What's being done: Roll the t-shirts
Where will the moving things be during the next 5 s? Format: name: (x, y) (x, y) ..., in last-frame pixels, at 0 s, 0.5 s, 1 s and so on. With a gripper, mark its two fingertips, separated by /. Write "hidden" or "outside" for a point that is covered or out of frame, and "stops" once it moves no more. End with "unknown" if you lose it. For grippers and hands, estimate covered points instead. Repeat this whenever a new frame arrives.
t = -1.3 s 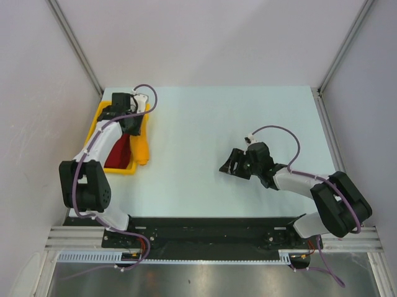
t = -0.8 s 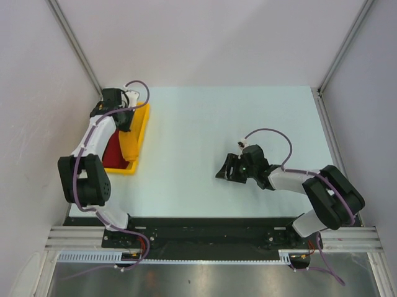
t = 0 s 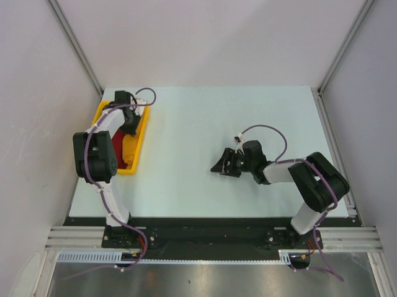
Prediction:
orange rolled t-shirt: (133, 140) (133, 138) (136, 138) (139, 138) (153, 142) (168, 147) (168, 150) stops
yellow plastic bin: (116, 137) (116, 137) (118, 138) (121, 138) (135, 141) (150, 145) stops
dark red rolled t-shirt: (120, 144) (120, 144) (122, 144) (126, 145) (137, 149) (149, 153) stops
black rolled t-shirt: (103, 132) (103, 132) (105, 132) (109, 132) (122, 136) (137, 139) stops
robot's left gripper: (133, 135)/(134, 135) (135, 132)/(137, 133) (136, 131)/(139, 132) (141, 132)/(144, 133) (161, 139)/(164, 140) (168, 141)/(170, 142) (168, 148)/(170, 150) stops
robot's right gripper: (212, 169)/(221, 172) (212, 168)/(220, 171) (212, 168)/(220, 171) (211, 168)/(220, 170) (213, 167)/(222, 170) (215, 162)/(224, 165) (201, 112)/(208, 115) (178, 106)/(185, 108) (168, 122)/(176, 122) (173, 127)/(175, 127) (181, 129)/(181, 129)

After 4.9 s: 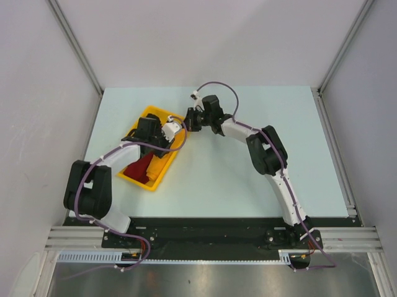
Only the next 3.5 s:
robot's left gripper: (167, 149)/(169, 151) (169, 144)/(171, 146) (167, 145)/(170, 146) (165, 144)/(171, 146) (164, 138)/(172, 141) (160, 142)/(168, 143) (153, 160)/(161, 159) (150, 159)/(158, 158)
robot's right gripper: (179, 130)/(179, 130) (184, 125)/(184, 125) (186, 122)/(187, 122) (190, 122)/(192, 122) (190, 119)/(193, 120) (184, 126)/(186, 127) (172, 126)/(174, 126) (173, 127)/(176, 127)

